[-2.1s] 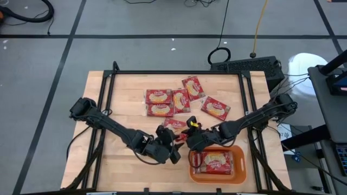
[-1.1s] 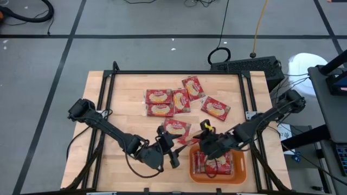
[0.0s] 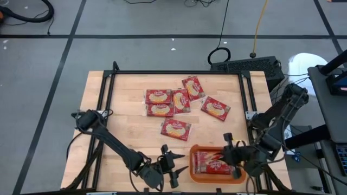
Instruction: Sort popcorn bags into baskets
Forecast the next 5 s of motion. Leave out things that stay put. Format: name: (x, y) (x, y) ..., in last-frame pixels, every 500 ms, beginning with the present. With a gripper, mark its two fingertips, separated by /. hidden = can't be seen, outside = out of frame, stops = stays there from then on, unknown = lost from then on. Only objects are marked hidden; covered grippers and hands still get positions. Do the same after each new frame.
red popcorn bag: (213, 158) (212, 158) (212, 158) (212, 159) (213, 160) (214, 168) (215, 172) stops
robot's right gripper: (214, 158)/(214, 157) (215, 161)/(215, 160) (214, 158)/(214, 156) (213, 155)/(213, 154) (215, 152)/(215, 150) (213, 158)/(214, 153) (213, 168)/(212, 163) (207, 145)/(207, 139) (203, 127)/(203, 121) (204, 125)/(204, 121) (207, 126)/(207, 121)

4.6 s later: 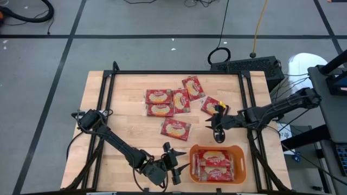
robot's left gripper: (187, 153)/(190, 163) (187, 152)/(191, 162) (188, 148)/(192, 158) (189, 144)/(193, 154) (189, 142)/(194, 152) stops
robot's right gripper: (205, 126)/(205, 121) (207, 124)/(207, 120) (209, 120)/(210, 116) (213, 116)/(214, 112) (213, 114)/(213, 114) (206, 116)/(206, 116) (202, 116)/(202, 116) (198, 123)/(198, 123) (205, 119)/(205, 119) (209, 117)/(212, 111) (210, 114)/(214, 107)

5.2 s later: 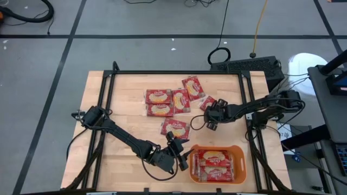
red popcorn bag: (213, 108) (213, 108) (212, 107) (211, 108) (211, 110) (207, 112) (204, 117) (201, 120) (198, 122) (196, 124) (193, 127)
robot's left gripper: (190, 140)/(194, 149) (189, 141)/(194, 150) (189, 140)/(194, 149) (189, 140)/(194, 149) (189, 140)/(194, 149) (189, 140)/(194, 149) (190, 131)/(195, 139) (192, 125)/(197, 133) (192, 129)/(197, 136) (191, 130)/(196, 138) (186, 120)/(192, 127)
robot's right gripper: (211, 114)/(213, 109) (208, 112)/(208, 112) (204, 115)/(204, 115) (217, 112)/(220, 107) (216, 111)/(221, 105) (214, 110)/(214, 110) (207, 112)/(207, 112) (208, 116)/(208, 116) (209, 120)/(211, 116) (206, 122)/(206, 121) (202, 123)/(202, 123)

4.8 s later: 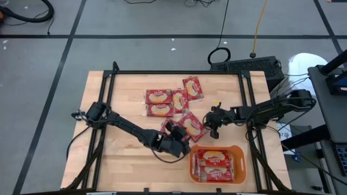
red popcorn bag: (193, 127) (193, 127) (193, 127) (194, 127) (195, 126) (199, 123) (202, 120) (200, 117) (201, 123) stops
robot's left gripper: (187, 127)/(192, 135) (181, 114)/(187, 120) (182, 116)/(187, 123) (178, 116)/(184, 120) (178, 119)/(186, 123) (187, 119)/(188, 119) (195, 113)/(195, 113) (193, 115)/(193, 115) (193, 123)/(193, 123) (194, 124)/(194, 125) (190, 119)/(195, 126)
robot's right gripper: (202, 125)/(202, 125) (200, 126)/(200, 126) (199, 126)/(199, 126) (199, 126)/(199, 126) (200, 128)/(200, 128) (201, 131)/(201, 131) (202, 116)/(202, 115) (206, 118)/(207, 113) (207, 125)/(208, 117) (207, 130)/(207, 127) (207, 127)/(207, 126)

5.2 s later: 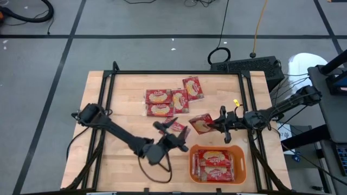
red popcorn bag: (203, 123) (207, 113) (209, 109) (208, 107) (205, 105) (204, 106) (203, 115) (202, 123) (200, 135) (200, 137) (201, 142)
robot's left gripper: (178, 117)/(187, 126) (188, 133)/(194, 143) (201, 135)/(204, 144) (206, 125)/(206, 129) (206, 118)/(205, 120) (205, 117)/(205, 118) (205, 122)/(205, 122) (203, 134)/(203, 134) (198, 146)/(199, 146) (201, 148)/(201, 149) (200, 153)/(201, 154)
robot's right gripper: (207, 125)/(207, 124) (211, 115)/(211, 115) (213, 111)/(213, 111) (212, 110)/(212, 110) (209, 108)/(208, 107) (208, 108)/(208, 108) (209, 113)/(207, 111) (214, 123)/(211, 115) (212, 132)/(212, 122) (210, 146)/(211, 136) (210, 152)/(212, 144)

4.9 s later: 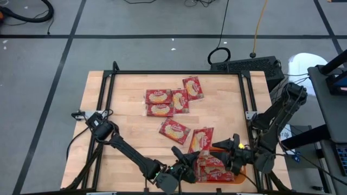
red popcorn bag: (201, 141) (202, 144) (203, 146) (203, 147) (209, 155) (212, 157) stops
robot's left gripper: (200, 152)/(200, 152) (202, 156)/(202, 156) (202, 155)/(202, 156) (198, 151)/(200, 154) (182, 146)/(190, 154) (181, 146)/(190, 154) (184, 132)/(193, 139) (189, 132)/(197, 140) (187, 137)/(195, 145) stops
robot's right gripper: (210, 153)/(212, 145) (207, 152)/(207, 145) (206, 152)/(206, 148) (206, 150)/(206, 150) (209, 155)/(209, 155) (217, 161)/(217, 160) (218, 164)/(219, 163) (216, 173)/(216, 173) (220, 173)/(220, 173) (219, 157)/(219, 156) (216, 168)/(216, 162)

